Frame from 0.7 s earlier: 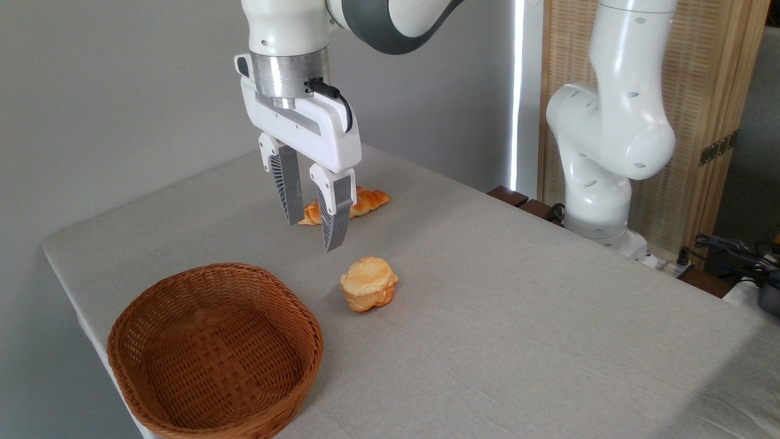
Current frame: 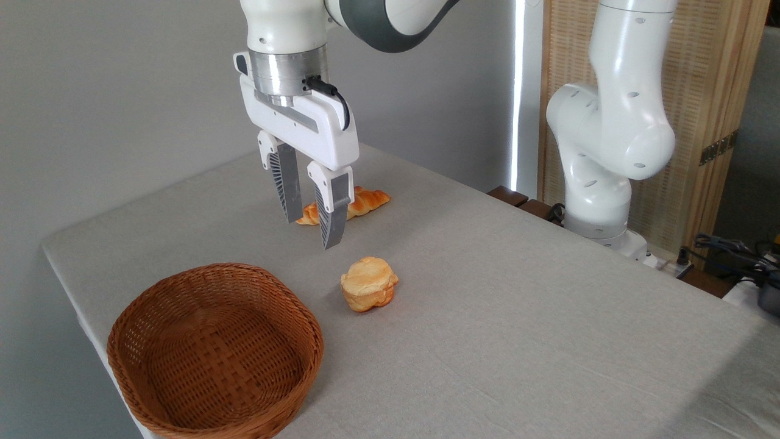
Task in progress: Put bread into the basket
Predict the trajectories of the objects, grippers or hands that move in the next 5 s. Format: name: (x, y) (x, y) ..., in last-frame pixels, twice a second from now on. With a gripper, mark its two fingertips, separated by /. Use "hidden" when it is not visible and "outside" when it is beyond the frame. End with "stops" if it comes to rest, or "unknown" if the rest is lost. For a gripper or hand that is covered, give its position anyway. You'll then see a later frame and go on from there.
golden croissant: (342, 206) (342, 206) (342, 206) (342, 206) (342, 206) (342, 206) (341, 206) (335, 204) (275, 217) (214, 261) (189, 315)
robot gripper with grey fingers: (294, 221)/(331, 246) (294, 214)/(328, 240) (296, 206)/(324, 231) (312, 189)/(331, 211) (331, 188)/(345, 206) (332, 198)/(346, 217) (335, 204)/(344, 219) (327, 200)/(334, 211) (265, 211)/(281, 226) (204, 255)/(224, 271) (173, 278)/(199, 303)

